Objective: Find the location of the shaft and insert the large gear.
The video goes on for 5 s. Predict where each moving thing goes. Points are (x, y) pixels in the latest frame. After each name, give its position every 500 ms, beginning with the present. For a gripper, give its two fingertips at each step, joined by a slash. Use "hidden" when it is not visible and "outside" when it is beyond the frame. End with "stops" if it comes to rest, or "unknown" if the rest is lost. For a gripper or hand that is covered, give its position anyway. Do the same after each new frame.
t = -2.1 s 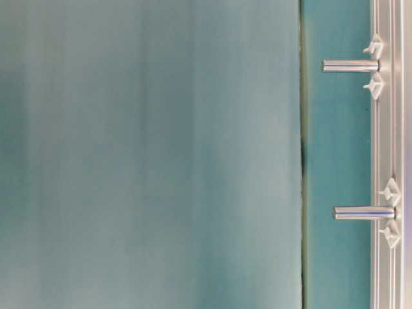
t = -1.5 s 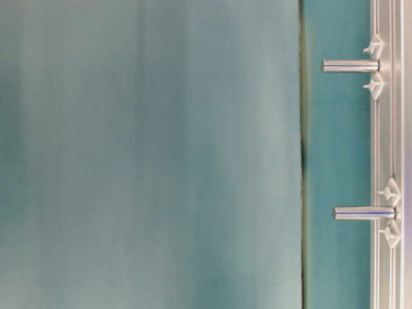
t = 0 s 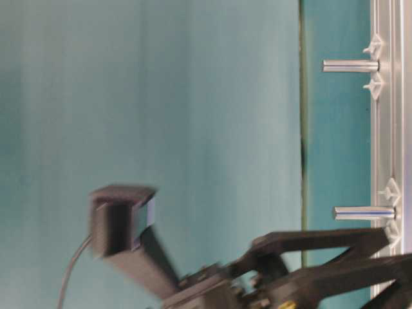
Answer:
large blue gear: hidden hidden hidden hidden hidden (409, 180) (311, 108) (307, 65) (321, 58) (325, 46) (325, 49)
robot's left gripper: (359, 214)/outside outside outside outside outside (356, 155)/(400, 163) (247, 104)/(270, 101) (276, 63)/(303, 49) (275, 62)/(301, 47) (307, 82)/(338, 72) (307, 92)/(337, 84)

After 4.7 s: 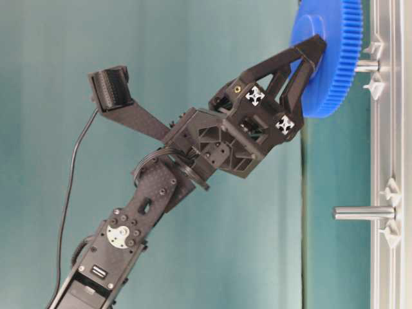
large blue gear: (326, 45) (324, 51) (323, 56) (323, 61) (354, 64) (366, 64) stops
robot's left gripper: (311, 92)/(342, 85) (309, 97)/(338, 89) (302, 100)/(330, 87) (307, 112)/(335, 101) (296, 91)/(325, 78) (285, 76)/(316, 59) (254, 85)/(278, 70) (205, 119)/(215, 106) (186, 184)/(190, 183) (177, 227)/(176, 235) (173, 256)/(170, 271)

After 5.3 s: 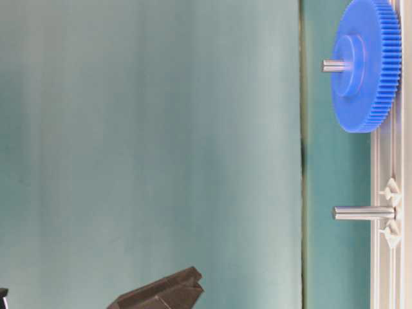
robot's left gripper: (179, 260)/(178, 275) (181, 264)/(179, 280) (180, 264)/(179, 281) (182, 265)/(181, 282) (182, 265)/(180, 282) (182, 265)/(180, 282) (183, 266)/(181, 283) (183, 266)/(182, 284) (183, 266)/(181, 284) (187, 265)/(187, 282) (189, 264)/(189, 281)

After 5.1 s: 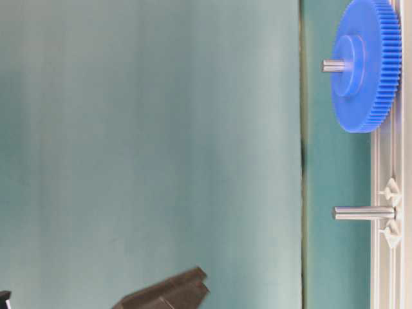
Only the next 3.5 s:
robot's left gripper: (184, 260)/(183, 277) (186, 258)/(185, 274) (188, 260)/(188, 277) (196, 264)/(198, 282) (187, 266)/(186, 284) (183, 272)/(182, 292) (180, 268)/(178, 287) (181, 268)/(180, 288)

